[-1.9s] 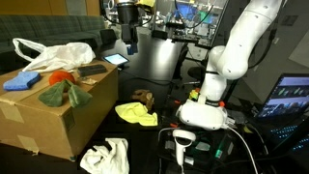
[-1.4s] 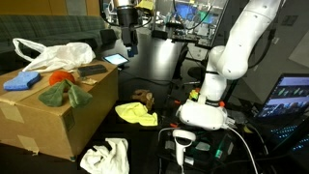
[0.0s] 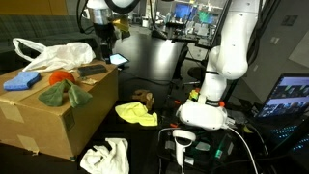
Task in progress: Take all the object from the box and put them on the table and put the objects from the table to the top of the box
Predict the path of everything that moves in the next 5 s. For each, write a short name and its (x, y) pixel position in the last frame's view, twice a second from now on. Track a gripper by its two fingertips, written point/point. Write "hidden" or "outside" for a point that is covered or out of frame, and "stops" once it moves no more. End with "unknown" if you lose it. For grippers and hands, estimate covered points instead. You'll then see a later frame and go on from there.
black eraser block: (92, 70) (92, 70) (92, 70) (92, 70) (92, 70) (92, 70) (92, 69) (96, 65) (107, 68) (116, 67) (123, 65)
white plastic bag: (58, 56) (58, 56) (58, 56) (58, 56) (57, 56) (54, 55) (54, 55) (56, 56) (61, 56) (65, 56) (67, 56)
orange plush carrot with green leaves: (64, 89) (64, 89) (64, 89) (64, 89) (64, 89) (64, 89) (64, 89) (64, 89) (65, 89) (74, 87) (80, 86)
blue sponge: (22, 81) (22, 81) (22, 81) (22, 81) (22, 81) (22, 81) (22, 81) (22, 81) (22, 81) (31, 80) (36, 80)
small tan packet: (89, 82) (89, 82) (89, 82) (89, 82) (89, 82) (89, 82) (89, 82) (89, 82) (90, 82) (95, 80) (99, 79)
gripper: (110, 54)/(109, 63) (102, 51)/(104, 61) (89, 54)/(92, 63) (87, 59)/(91, 66) (90, 63)/(93, 70) (90, 69)/(91, 75) (89, 69)/(90, 73) (94, 65)/(94, 69) (107, 69)/(105, 72) (117, 68)/(112, 70) (123, 66)/(117, 66)

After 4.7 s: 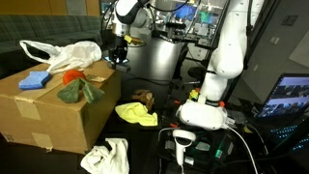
black eraser block: (119, 67) (125, 64) (130, 58) (132, 53) (131, 53) (127, 85) (140, 87) stops
gripper: (119, 67)/(114, 69) (126, 65)/(120, 65) (132, 59)/(126, 59) (134, 55)/(128, 54) (133, 52)/(126, 51) (131, 50)/(121, 48) (129, 48)/(117, 45) (121, 41)/(108, 40) (105, 39)/(89, 37) (90, 43)/(72, 41) (82, 50)/(64, 49)

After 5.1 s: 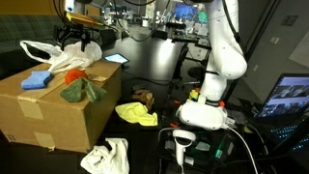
white plastic bag: (67, 56) (67, 57) (65, 55) (63, 54) (60, 53) (53, 52) (46, 50) (41, 47) (30, 45) (10, 52) (16, 86)
gripper: (82, 51)/(64, 50) (83, 55)/(65, 56) (83, 57)/(66, 59) (78, 59)/(70, 60) (73, 56)/(71, 56) (66, 48)/(64, 49) (58, 40)/(56, 41) (51, 28)/(49, 28) (37, 23)/(34, 24) outside outside

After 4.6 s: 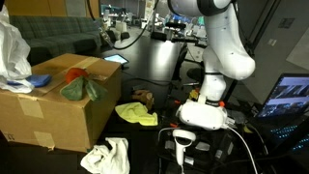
white plastic bag: (7, 54) (18, 93) (35, 117) (47, 156) (53, 162) (57, 165) stops
gripper: outside outside (16, 89)/(16, 90) (19, 103)/(24, 111) (30, 80)/(39, 92) (51, 66)/(55, 71) (70, 59)/(71, 60) (87, 57)/(82, 56) (96, 71)/(87, 72) (108, 80)/(97, 82) (110, 77)/(96, 78)

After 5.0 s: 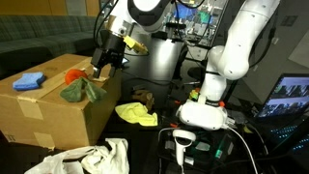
orange plush carrot with green leaves: (81, 86) (81, 86) (81, 86) (81, 86) (81, 86) (81, 86) (82, 85) (87, 83) (99, 81) (110, 79) (122, 80)
small tan packet: (99, 79) (99, 79) (99, 79) (99, 79) (99, 79) (99, 79) (99, 79) (99, 79) hidden hidden (116, 107)
gripper: (110, 77)/(96, 78) (104, 76)/(88, 80) (100, 68)/(83, 71) (89, 66)/(70, 70) (84, 71)/(66, 76) (84, 74)/(69, 80) (80, 76)/(72, 79) (80, 75)/(77, 76) (96, 72)/(92, 73) (112, 72)/(109, 72) (126, 75)/(123, 74)

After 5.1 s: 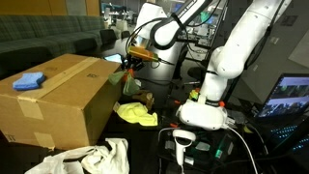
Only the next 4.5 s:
orange plush carrot with green leaves: (126, 80) (131, 76) (137, 74) (133, 78) (127, 91) stops
gripper: (129, 75)/(126, 75) (135, 71)/(132, 70) (140, 71)/(137, 69) (142, 71)/(134, 67) (141, 69)/(129, 63) (132, 59)/(117, 55) (115, 43)/(96, 40) (91, 40)/(68, 38) (70, 45)/(42, 46) (53, 45)/(21, 46)

